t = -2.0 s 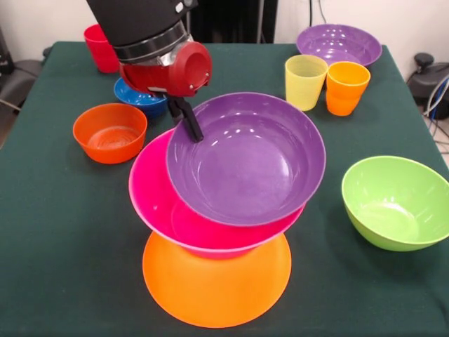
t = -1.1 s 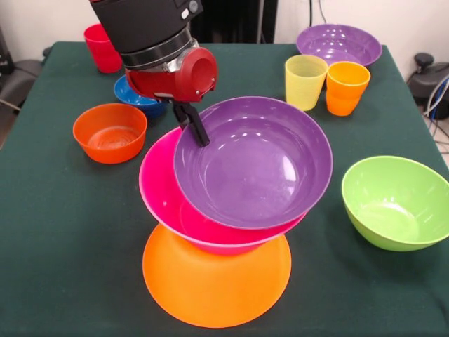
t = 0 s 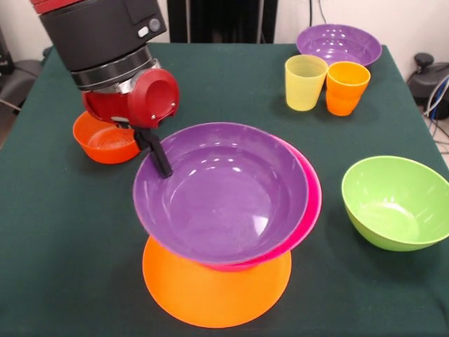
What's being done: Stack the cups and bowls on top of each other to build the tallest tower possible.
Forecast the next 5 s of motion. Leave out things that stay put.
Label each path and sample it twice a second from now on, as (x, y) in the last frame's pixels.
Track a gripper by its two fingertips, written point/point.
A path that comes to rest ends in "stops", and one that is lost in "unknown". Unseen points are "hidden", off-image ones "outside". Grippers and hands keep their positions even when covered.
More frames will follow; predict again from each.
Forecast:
shallow purple bowl: (221, 193) (225, 206) stops
gripper: (160, 177)/(160, 176) (167, 177)/(143, 173) (179, 159)/(153, 155) (211, 130)/(181, 128) (237, 140)/(203, 141) (252, 148)/(217, 149) (239, 151)/(206, 150) (228, 167)/(197, 166) (222, 175)/(192, 173) (224, 171)/(195, 169) (226, 169)/(198, 166)

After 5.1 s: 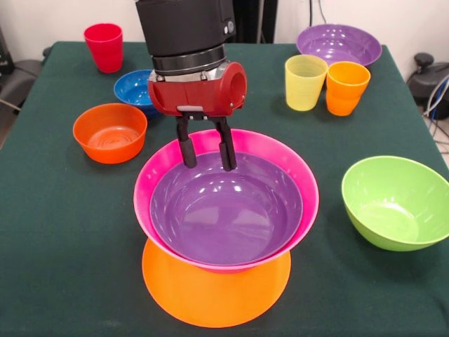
shallow purple bowl: (226, 208) (226, 208) (226, 208) (219, 200) stops
large pink bowl: (226, 201) (226, 201) (226, 201) (219, 192) stops
gripper: (226, 169)/(198, 166) (228, 169)/(200, 166) (226, 169)/(198, 166) (227, 174)/(201, 170) (233, 175)/(207, 171) (226, 171)/(199, 167) (204, 153)/(177, 149) (152, 120)/(128, 116) (61, 84)/(46, 78) (65, 83)/(51, 77) (100, 93)/(84, 89)

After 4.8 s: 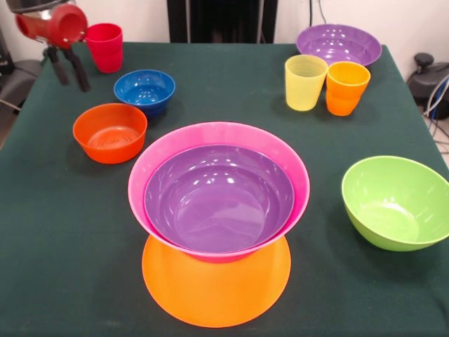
gripper: (86, 90)/(71, 85) (109, 95)/(93, 91) (112, 97)/(95, 93) (111, 102)/(93, 98) (126, 117)/(108, 114) (135, 124)/(116, 121) (126, 121)/(107, 118) (98, 111)/(79, 108) (85, 116)/(66, 112) (83, 132)/(67, 128) (89, 137)/(74, 133)

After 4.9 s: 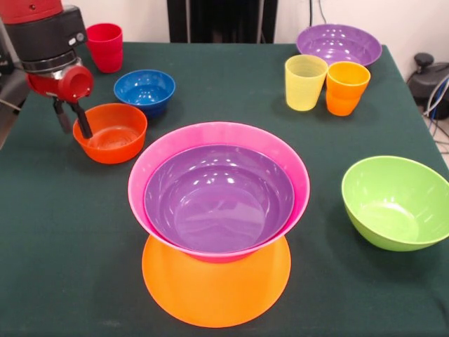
small red-orange bowl: (110, 133) (110, 133) (111, 133) (112, 136) (105, 137) (95, 113) (109, 88) (169, 94) (233, 120) (229, 142) (197, 156)
gripper: (88, 137)/(73, 132) (90, 137)/(75, 133) (96, 140)/(79, 136) (86, 139)/(86, 139) (85, 136)/(85, 136) (67, 103)/(67, 103) (71, 75)/(71, 75) (134, 86)/(134, 86) (186, 116)/(186, 116) (175, 137)/(175, 137) (146, 151)/(146, 151)

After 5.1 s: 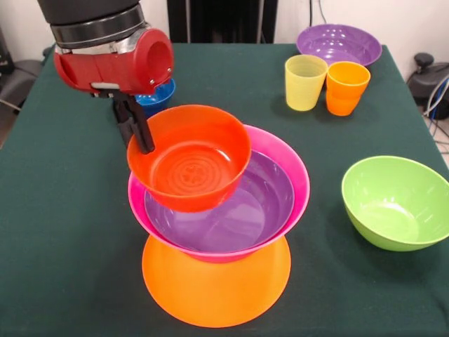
large pink bowl: (219, 192) (219, 192) (219, 192) (219, 192) (219, 192) (210, 188) stops
small red-orange bowl: (189, 158) (189, 161) (195, 168) (204, 182) (217, 181) (214, 192) stops
gripper: (144, 151)/(144, 151) (147, 155)/(147, 155) (154, 163)/(154, 163) (163, 175)/(163, 175) (178, 175)/(178, 175) (197, 178)/(170, 175) (196, 152)/(167, 151) (186, 108)/(153, 108) (262, 74)/(223, 73) (368, 81)/(329, 79) (348, 122)/(315, 117)

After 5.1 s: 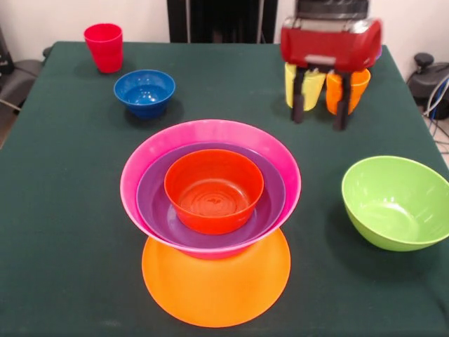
gripper: (343, 126)/(310, 120) (291, 148)/(267, 138) (300, 134)/(277, 123) (305, 124)/(282, 114) (320, 128)/(297, 119) (357, 123)/(333, 114) (370, 129)/(346, 120) (366, 150)/(343, 139) (368, 156)/(344, 145) (370, 167)/(345, 155) (371, 189)/(346, 176)

